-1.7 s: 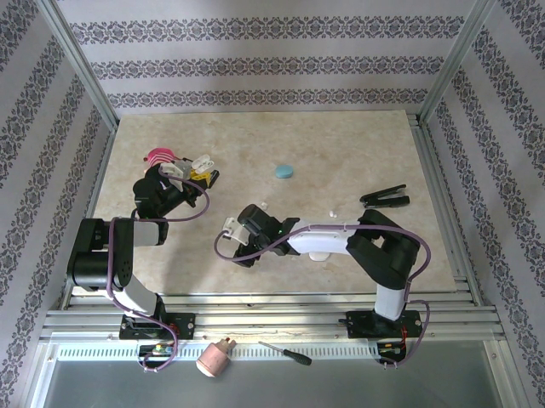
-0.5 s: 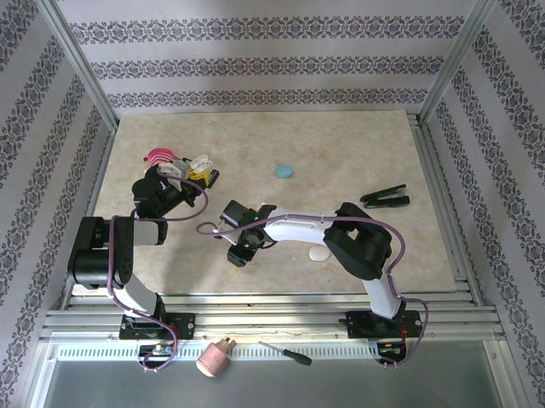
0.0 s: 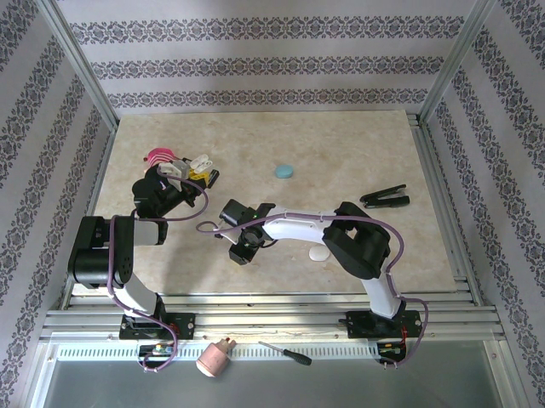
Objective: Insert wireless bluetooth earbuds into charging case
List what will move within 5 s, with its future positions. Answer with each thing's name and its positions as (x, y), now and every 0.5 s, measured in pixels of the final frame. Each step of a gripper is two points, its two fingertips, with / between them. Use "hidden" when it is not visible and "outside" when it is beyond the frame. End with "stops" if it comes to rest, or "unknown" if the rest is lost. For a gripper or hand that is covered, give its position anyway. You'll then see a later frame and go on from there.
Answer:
white earbud with stem: hidden hidden hidden (263, 250) hidden hidden hidden hidden (273, 237) hidden hidden
robot's right gripper: (237, 260)/(240, 255) (241, 257)/(244, 253) (260, 244)/(266, 237) (262, 246)/(267, 241) (264, 249)/(268, 244) (258, 254)/(264, 247) (263, 254)/(266, 250) (267, 246)/(269, 245) (277, 240)/(281, 239) (286, 234)/(296, 231) (271, 237)/(278, 233)

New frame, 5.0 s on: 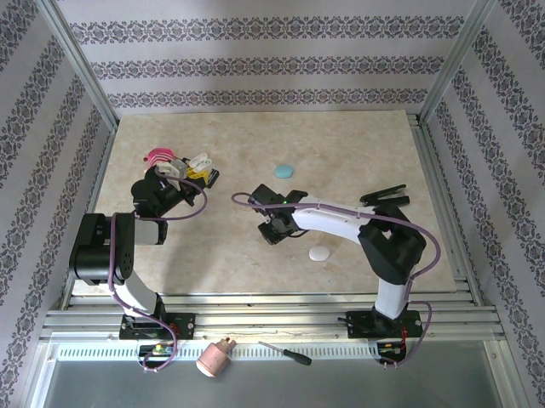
robot's right gripper: (271, 237)/(278, 233) (271, 238)/(277, 234) (271, 238)/(278, 234) (270, 241)/(278, 235) (270, 243)/(278, 237) (273, 243)/(278, 239) (271, 242)/(278, 237) (271, 241)/(277, 237) (272, 242)/(278, 238) (273, 242)/(276, 239) (270, 207)/(274, 205)

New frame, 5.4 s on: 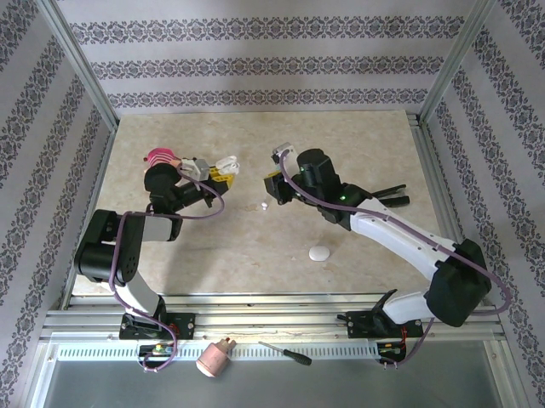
white rectangular charging case: (227, 166) (247, 172) (249, 173) (249, 173) (250, 173) (250, 173) (250, 173) (250, 173) stops
robot's left gripper: (231, 170)/(233, 174) (252, 179)/(254, 183) (254, 180)/(256, 185) (254, 181)/(256, 185) (254, 180)/(256, 184) (255, 180)/(256, 184) (254, 179)/(256, 184) (254, 179)/(255, 183) (253, 179)/(255, 183) (251, 178)/(253, 183) (248, 179)/(250, 185)
robot's right gripper: (264, 180)/(267, 178) (248, 176)/(250, 173) (241, 177)/(243, 174) (242, 175)/(244, 172) (239, 179)/(244, 172) (240, 175)/(252, 159) (241, 177)/(260, 158) (244, 178)/(263, 160) (250, 175)/(270, 158) (255, 160)/(275, 149) (250, 165)/(271, 158)

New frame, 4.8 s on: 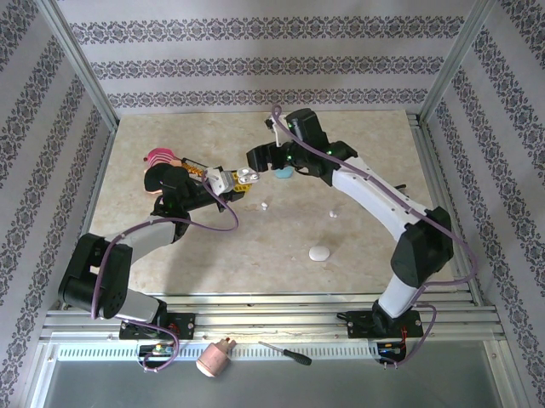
white rectangular charging case: (248, 176) (248, 179) (250, 183) (250, 184) (250, 185) (254, 180) (257, 174) (258, 169) (252, 171) stops
robot's left gripper: (249, 177)/(251, 183) (248, 179)/(250, 184) (250, 182)/(252, 188) (252, 186)/(253, 191) (252, 186)/(253, 191) (251, 185)/(253, 191) (240, 173)/(253, 196) (226, 174)/(246, 193) (223, 177)/(245, 194) (219, 179)/(242, 193) (223, 179)/(245, 194)
robot's right gripper: (249, 158)/(270, 151) (253, 170)/(274, 161) (264, 190)/(275, 166) (263, 194)/(264, 174) (257, 192)/(257, 177) (257, 189)/(257, 183) (267, 186)/(269, 182) (258, 170)/(262, 168) (250, 172)/(255, 171) (273, 169)/(288, 161) (306, 232)/(313, 206)

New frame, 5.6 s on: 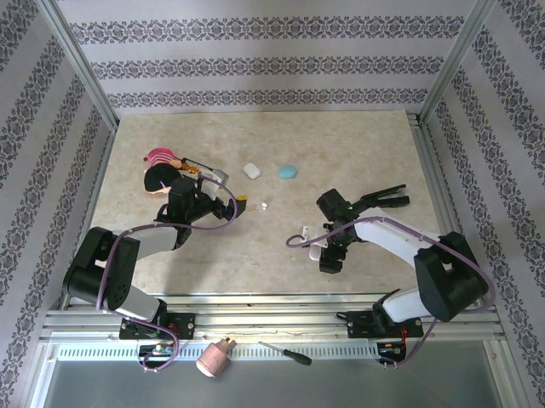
white oval charging case: (319, 253) (317, 250) (313, 244) (300, 231) (291, 227) (285, 227) (283, 226) (284, 226) (285, 219) (286, 205) (285, 195)
robot's left gripper: (225, 179)/(246, 195) (225, 179)/(246, 196) (233, 184)/(251, 204) (269, 209)/(275, 235) (283, 217)/(284, 237) (284, 221)/(284, 238) (285, 224)/(284, 237) (285, 226)/(284, 236) (285, 223)/(285, 232) (288, 204)/(288, 213) (287, 195)/(287, 204)
robot's right gripper: (323, 268)/(325, 244) (322, 260)/(323, 246) (316, 251)/(317, 242) (302, 238)/(304, 229) (292, 237)/(292, 228) (288, 239)/(289, 230) (285, 238)/(285, 230) (285, 239)/(286, 229) (289, 240)/(292, 213) (290, 206)/(305, 182) (286, 204)/(300, 182)

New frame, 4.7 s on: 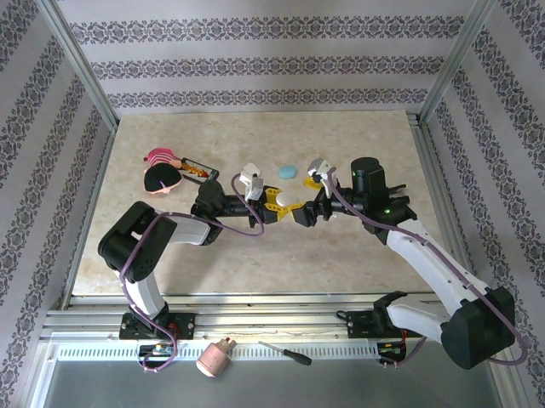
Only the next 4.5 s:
white oval charging case: (287, 199) (284, 193) (283, 190) (281, 189) (273, 183) (258, 176) (253, 180) (250, 180) stops
robot's left gripper: (288, 198)/(288, 208) (286, 193)/(287, 203) (285, 191)/(286, 200) (283, 192)/(284, 202) (272, 185)/(274, 194) (260, 178)/(263, 187) (253, 182)/(257, 192) (251, 183)/(255, 192) (248, 181)/(252, 190) (246, 181)/(250, 190)
robot's right gripper: (288, 208)/(302, 185) (286, 202)/(300, 180) (287, 196)/(302, 174) (291, 183)/(309, 164) (301, 176)/(320, 162) (326, 190)/(349, 189) (330, 206)/(343, 201) (330, 212)/(339, 206) (329, 211)/(338, 206) (327, 215)/(335, 210)

